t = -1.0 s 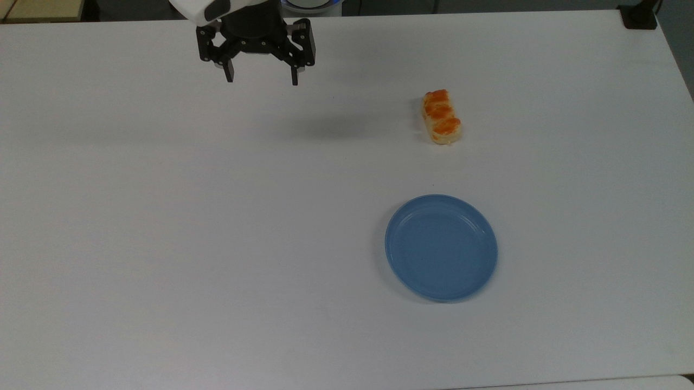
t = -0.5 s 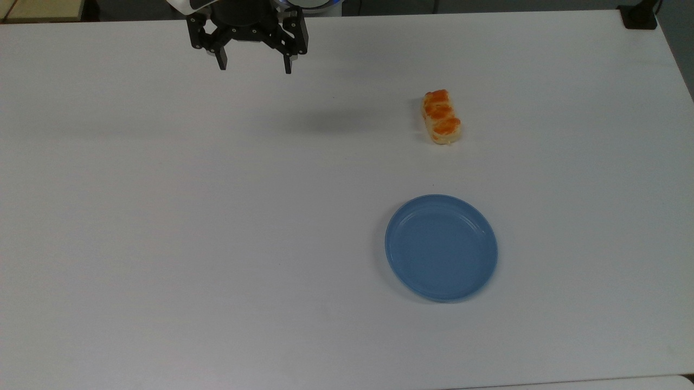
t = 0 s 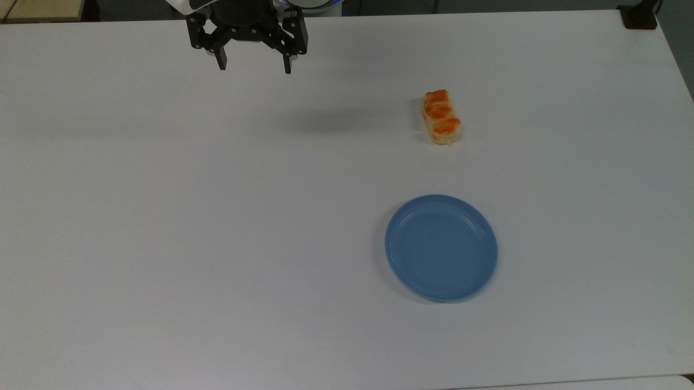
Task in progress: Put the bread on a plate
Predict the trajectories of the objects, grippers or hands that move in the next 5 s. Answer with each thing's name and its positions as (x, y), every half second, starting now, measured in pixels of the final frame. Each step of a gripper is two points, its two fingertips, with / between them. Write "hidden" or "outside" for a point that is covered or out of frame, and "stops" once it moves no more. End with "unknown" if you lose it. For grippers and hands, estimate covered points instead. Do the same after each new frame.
golden bread: (441, 117) (441, 117) (441, 117) (441, 117) (441, 117) (441, 117) (441, 117) (441, 117) (442, 122) (436, 158) (437, 205)
gripper: (226, 66)/(285, 69) (226, 66)/(285, 69) (232, 70)/(291, 73) (271, 82)/(329, 80) (355, 116)/(407, 105) (419, 124)/(466, 110) (445, 123)/(487, 109) (431, 126)/(469, 114) (437, 128)/(454, 122) (426, 163)/(443, 159) (428, 213)/(450, 211)

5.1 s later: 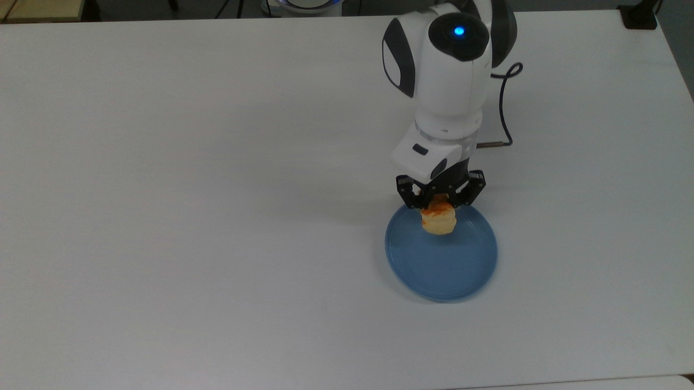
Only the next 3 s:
golden bread: (438, 210) (435, 236) stops
gripper: (427, 218)/(449, 217) (420, 231)/(459, 230) (403, 226)/(455, 226) (310, 165)/(364, 170) (240, 128)/(297, 136) (234, 123)/(291, 131) (229, 110)/(288, 119)

